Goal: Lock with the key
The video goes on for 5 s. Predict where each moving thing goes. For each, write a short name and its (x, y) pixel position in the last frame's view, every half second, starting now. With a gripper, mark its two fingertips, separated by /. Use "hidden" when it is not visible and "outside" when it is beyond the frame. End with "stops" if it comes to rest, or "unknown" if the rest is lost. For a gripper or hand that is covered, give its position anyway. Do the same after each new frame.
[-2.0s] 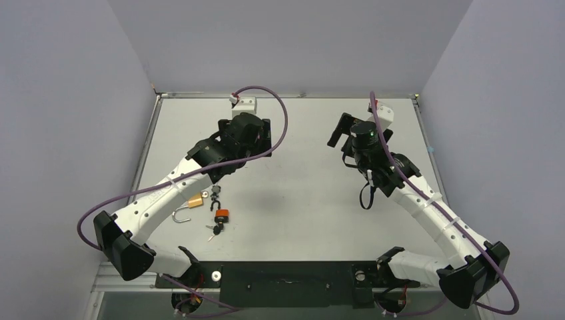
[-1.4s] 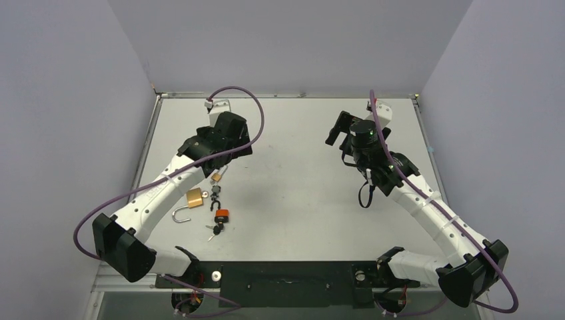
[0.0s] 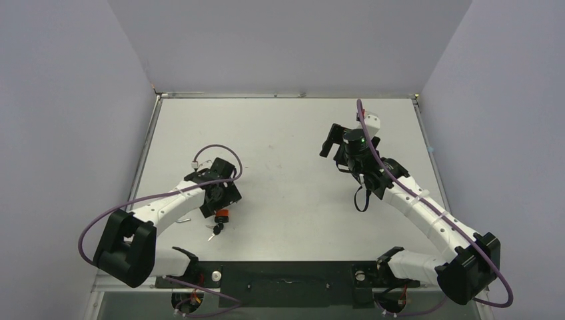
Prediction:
orange and black padlock: (221, 213) (222, 213) (228, 214) (239, 210) (269, 191) (277, 180) (281, 176) (286, 173) (290, 167) (297, 155) (295, 152)
bunch of black-headed keys: (216, 230) (219, 230) (227, 229) (240, 224) (276, 205) (285, 192) (290, 187) hidden hidden (300, 176) hidden
robot's left gripper: (215, 212)/(234, 201) (215, 214)/(233, 205) (223, 215)/(236, 210) (234, 213)/(242, 208) (268, 195)/(275, 189) (281, 184)/(286, 176) (286, 181)/(291, 173) (289, 178)/(293, 170) (291, 175)/(295, 168) (290, 159)/(296, 152) (274, 150)/(280, 141)
robot's right gripper: (325, 145)/(349, 154) (325, 146)/(349, 155) (325, 150)/(349, 159) (317, 161)/(339, 167) (300, 169)/(319, 172) (287, 180)/(305, 181) (287, 175)/(300, 176) (285, 176)/(296, 177) (290, 173)/(294, 174) (296, 158)/(299, 158) (296, 153)/(299, 152)

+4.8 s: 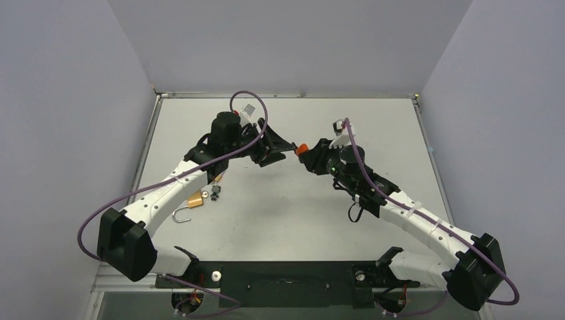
orange and black padlock: (301, 150) (286, 155) (281, 163) (280, 164) (279, 158) (279, 153) (280, 149) (278, 145) (279, 141) (280, 135) (280, 132)
bunch of black-headed keys: hidden (302, 171) (296, 180) (298, 179) (298, 173) (298, 168) (302, 162) (300, 158) (299, 155) (300, 150) (300, 147)
robot's left gripper: (286, 155)/(292, 147) (272, 155)/(276, 145) (273, 160)/(276, 149) (274, 157)/(275, 156) (270, 149)/(270, 148) (268, 141)/(268, 141) (268, 142)/(268, 142) (270, 142)/(270, 142) (272, 137)/(272, 137) (273, 133)/(273, 133) (276, 128)/(276, 128)
robot's right gripper: (302, 155)/(305, 155) (289, 158)/(292, 156) (283, 170)/(286, 167) (284, 168)/(286, 166) (283, 161)/(285, 160) (286, 152)/(285, 151) (288, 149)/(287, 148) (286, 146)/(284, 145) (282, 141)/(282, 140) (282, 137)/(283, 136) (282, 133)/(282, 131)

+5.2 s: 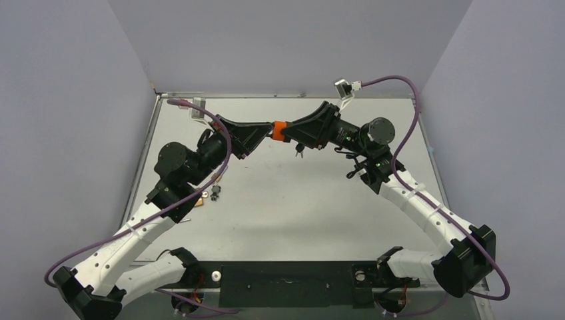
orange and black padlock: (280, 131) (276, 135) (276, 143) (278, 139) (279, 143) (277, 143) (275, 141) (275, 127) (317, 158) (332, 168) (334, 171)
bunch of black-headed keys: (299, 147) (297, 149) (294, 155) (295, 152) (295, 155) (293, 157) (297, 159) (316, 157) (345, 162) (351, 174) (351, 181)
robot's left gripper: (276, 127)/(276, 127) (269, 131)/(269, 131) (268, 138)/(268, 138) (269, 128)/(269, 128) (270, 136)/(270, 136) (268, 134)/(269, 134) (266, 133)/(266, 133) (266, 116)/(267, 116) (313, 152)/(313, 152) (333, 165)/(333, 165) (328, 167)/(335, 164)
robot's right gripper: (281, 131)/(281, 130) (279, 133)/(279, 132) (289, 138)/(290, 134) (297, 143)/(299, 135) (295, 146)/(296, 142) (292, 151)/(292, 150) (296, 153)/(296, 153) (318, 147)/(318, 147) (345, 159)/(345, 159) (352, 172)/(353, 172) (347, 171)/(356, 177)

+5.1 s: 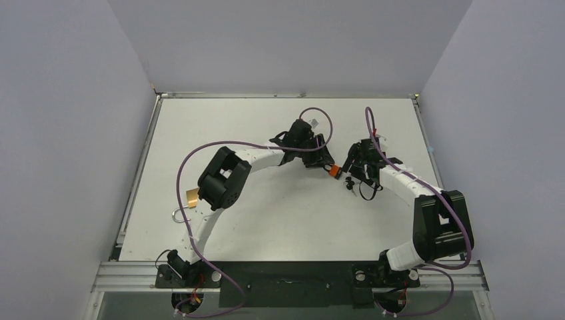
small long-shackle brass padlock: hidden hidden (219, 174) (219, 174) (219, 174) (225, 174) (239, 168) (254, 160) (266, 152) (268, 149) (273, 144)
small key with grey figurine keychain: hidden (215, 191) (215, 191) (215, 191) (215, 191) (216, 191) (227, 188) (250, 180) (269, 174) (272, 171) (276, 167)
robot's left gripper: (325, 165)/(332, 162) (287, 149)/(297, 147) (211, 166)/(221, 161) (204, 177)/(213, 171) (211, 179)/(218, 174) (215, 177)/(219, 174) (236, 172)/(238, 167) (257, 163)/(258, 158) (265, 159)/(265, 154) (267, 156)/(267, 151) (268, 154)/(268, 149)
robot's right gripper: (345, 170)/(358, 177) (339, 163)/(353, 170) (325, 165)/(340, 171) (322, 166)/(336, 171) (321, 166)/(335, 171) (317, 166)/(331, 171) (286, 163)/(298, 165) (268, 159)/(277, 159) (267, 154)/(274, 154) stops

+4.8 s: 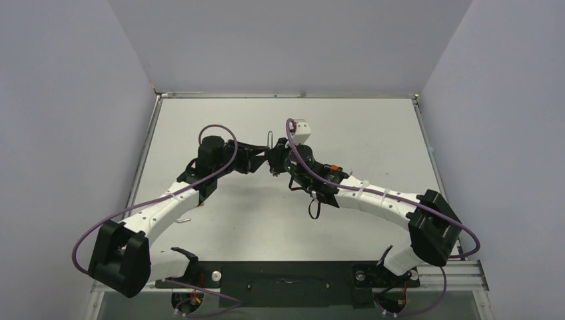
small long-shackle brass padlock: (269, 148) (281, 138) (283, 142) (281, 166) (281, 171) (273, 180) (274, 178) (272, 177) (274, 176) (278, 175) (281, 180)
small key with grey figurine keychain: (274, 169) (280, 162) (282, 171) (288, 190) (289, 193) (274, 209) (274, 206) (274, 201) (276, 198) (281, 195) (291, 196)
robot's left gripper: (268, 154)/(268, 149) (269, 146)/(272, 139) (259, 122)/(265, 119) (262, 130)/(266, 137) (264, 138)/(265, 146) (266, 143)/(266, 153) (267, 154)/(265, 163) (267, 159)/(267, 163) (268, 163)/(268, 165) (270, 163)/(270, 165) (272, 169)/(272, 170)
robot's right gripper: (269, 152)/(270, 152) (278, 144)/(279, 144) (283, 150)/(284, 149) (283, 176)/(283, 175) (285, 180)/(285, 179) (277, 189)/(277, 188) (278, 186)/(278, 185) (277, 184)/(277, 183) (279, 183)/(279, 182) (282, 182)/(282, 181) (288, 183)/(288, 181)

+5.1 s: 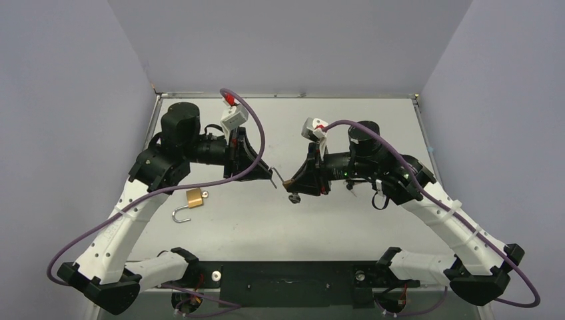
small long-shackle brass padlock: (282, 181) (282, 189) (282, 191) (282, 192) (283, 189) (288, 157) (289, 122) (285, 109) stops
small key with grey figurine keychain: (294, 196) (298, 207) (297, 212) (295, 213) (295, 204) (300, 171) (303, 136) (304, 124) stops
robot's left gripper: (273, 173)/(273, 174) (274, 187)/(274, 189) (273, 187)/(274, 190) (274, 187)/(274, 189) (275, 187)/(275, 187) (279, 148)/(279, 148) (274, 115)/(274, 115) (269, 107)/(269, 107) stops
robot's right gripper: (287, 188)/(287, 187) (288, 197)/(289, 196) (290, 198)/(290, 197) (288, 200)/(289, 198) (286, 199)/(291, 187) (307, 145)/(322, 129) (304, 110)/(311, 93) (308, 106)/(304, 89) (294, 108)/(297, 93) (290, 110)/(291, 102) (288, 109)/(289, 106)

